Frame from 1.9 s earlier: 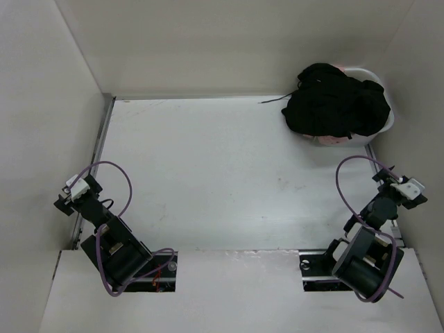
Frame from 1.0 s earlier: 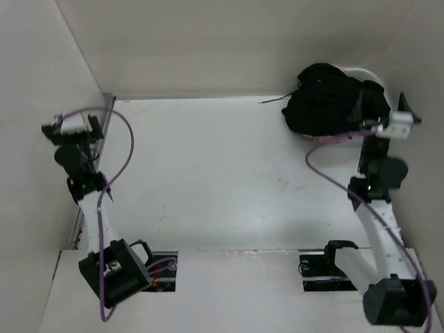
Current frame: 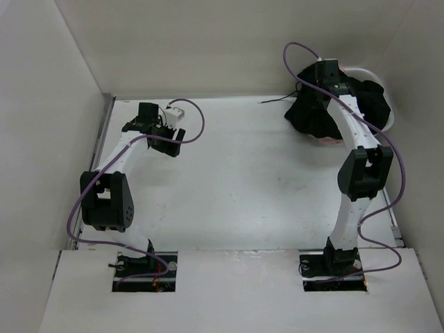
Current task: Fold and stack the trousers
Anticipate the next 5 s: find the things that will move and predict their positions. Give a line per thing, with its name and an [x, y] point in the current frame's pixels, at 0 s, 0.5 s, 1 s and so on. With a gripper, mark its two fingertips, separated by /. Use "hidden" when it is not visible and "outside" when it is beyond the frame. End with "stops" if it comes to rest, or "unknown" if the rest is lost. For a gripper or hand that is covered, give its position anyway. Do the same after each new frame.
black trousers: [334, 103] [333, 92] [217, 125] [185, 164] [195, 199] [192, 197] [180, 176] [205, 143] [207, 183] [207, 189] [205, 189]
robot's left gripper: [164, 145]/[180, 153] [160, 145]/[176, 153] [123, 137]/[145, 138] [117, 137]/[139, 138] [147, 171]/[164, 179] [171, 188]/[177, 190] [144, 145]/[146, 145] [91, 100]/[94, 101] [82, 172]/[94, 174] [77, 212]/[97, 214] [84, 204]/[99, 207]
robot's right gripper: [323, 104]/[323, 104] [328, 61]/[328, 61] [240, 14]/[240, 14] [278, 140]/[300, 146] [253, 191]/[273, 197] [240, 230]/[260, 238] [253, 172]/[253, 172] [306, 110]/[306, 110] [318, 164]/[325, 171] [312, 187]/[325, 206] [295, 198]/[304, 211]

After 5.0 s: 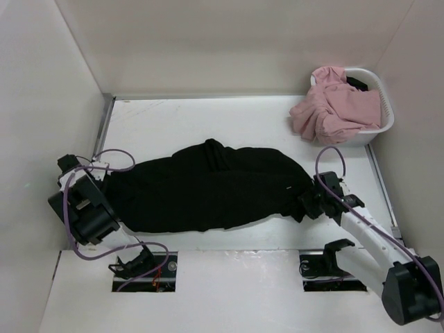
black trousers: [205, 189] [234, 155] [243, 159] [246, 159] [244, 157] [237, 150] [226, 170] [226, 172] [226, 173] [224, 176] [218, 177]
robot's left gripper: [85, 204]/[97, 206] [64, 175]/[66, 176] [135, 163]/[146, 177] [164, 201]/[166, 219] [143, 185]/[144, 186] [91, 133]/[93, 135] [100, 196]/[110, 210] [101, 187]/[115, 191] [107, 190]/[109, 190] [99, 189]/[100, 190] [86, 192]/[88, 193]
robot's right gripper: [297, 200]/[303, 208] [337, 114]/[337, 114] [321, 164]/[321, 165] [322, 160]/[322, 160] [325, 156]/[325, 156] [344, 131]/[345, 132] [334, 177]/[348, 192] [318, 188]/[332, 206] [310, 203]/[318, 225] [309, 207]/[312, 231] [296, 215]/[303, 237]

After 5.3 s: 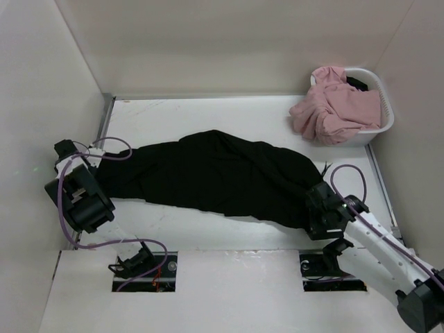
black trousers: [214, 178] [210, 164] [213, 154] [223, 178] [226, 192] [224, 191] [215, 185] [217, 184] [216, 191] stops
robot's left gripper: [82, 189]/[84, 190] [74, 176]/[76, 177] [56, 134]/[59, 135] [73, 207]/[81, 213] [98, 154]/[112, 164] [129, 164]/[138, 171] [121, 144]/[122, 145] [116, 131]/[117, 133] [120, 182]/[126, 193] [104, 148]/[116, 156] [108, 155]/[119, 161]
robot's right gripper: [306, 212]/[309, 233] [319, 181]/[319, 181] [345, 128]/[345, 128] [350, 172]/[357, 196] [337, 160]/[352, 181] [321, 167]/[336, 185] [312, 178]/[312, 178] [308, 187]/[308, 187] [298, 149]/[318, 161] [294, 167]/[314, 176] [295, 168]/[309, 175]

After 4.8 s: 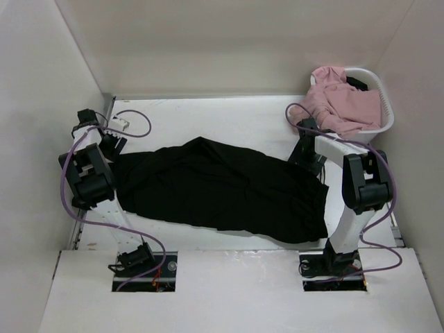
black trousers: [216, 191] [216, 191] [216, 188] [219, 176] [226, 180] [226, 180] [226, 180] [223, 180] [216, 181] [214, 183] [213, 183]
robot's left gripper: [105, 154]/[117, 160] [114, 154]/[125, 159] [126, 154]/[127, 155] [94, 109]/[95, 110] [68, 104]/[70, 105] [151, 102]/[165, 110] [161, 119]/[171, 123] [147, 111]/[148, 111] [123, 135]/[124, 136] [116, 155]/[118, 156] [109, 160]/[111, 161]
robot's right gripper: [295, 168]/[311, 176] [296, 168]/[309, 175] [304, 170]/[304, 170] [316, 144]/[316, 144] [329, 153]/[329, 153] [315, 156]/[315, 156] [307, 162]/[307, 162] [329, 153]/[329, 153] [287, 183]/[299, 189] [312, 156]/[331, 170] [316, 161]/[334, 175]

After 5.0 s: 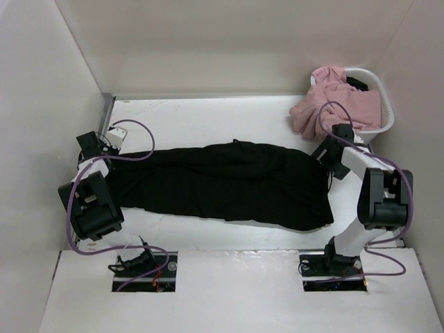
black trousers: [213, 183] [212, 183] [208, 172] [211, 181] [210, 182] [210, 175] [213, 191] stops
robot's left gripper: [109, 160]/[110, 160] [103, 151]/[105, 152] [85, 113]/[87, 113] [91, 156]/[94, 157] [88, 141]/[90, 142] [87, 158]/[89, 159] [81, 207]/[89, 210] [89, 182]/[102, 191] [116, 184]/[125, 195] [106, 184]/[116, 196] [196, 152]/[200, 170]
robot's right gripper: [317, 161]/[334, 175] [319, 166]/[320, 166] [344, 142]/[345, 143] [342, 161]/[342, 162] [336, 150]/[337, 151] [336, 166]/[336, 166] [355, 176]/[364, 194] [295, 170]/[301, 173] [292, 195]/[292, 195] [306, 194]/[314, 200] [316, 190]/[329, 212]

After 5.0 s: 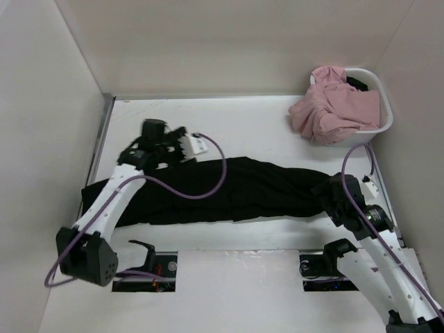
black trousers: [213, 191] [213, 191] [213, 191] [213, 192] [218, 192] [237, 190] [215, 195] [203, 194] [201, 194] [203, 194] [206, 194]
robot's left gripper: [181, 143]/[187, 161] [218, 178]/[219, 195] [217, 192]/[218, 195] [222, 194]/[222, 196] [204, 193]/[207, 208] [137, 176]/[148, 186] [139, 184]/[147, 190] [137, 181]/[144, 186] [132, 162]/[143, 169] [196, 147]/[204, 160] [217, 186]/[223, 198]
robot's right gripper: [315, 189]/[329, 209] [322, 190]/[329, 213] [321, 192]/[329, 214] [323, 192]/[331, 212] [328, 196]/[329, 199] [358, 173]/[358, 173] [264, 166]/[265, 166] [201, 188]/[220, 181] [257, 152]/[257, 152] [278, 204]/[278, 204] [283, 163]/[297, 172]

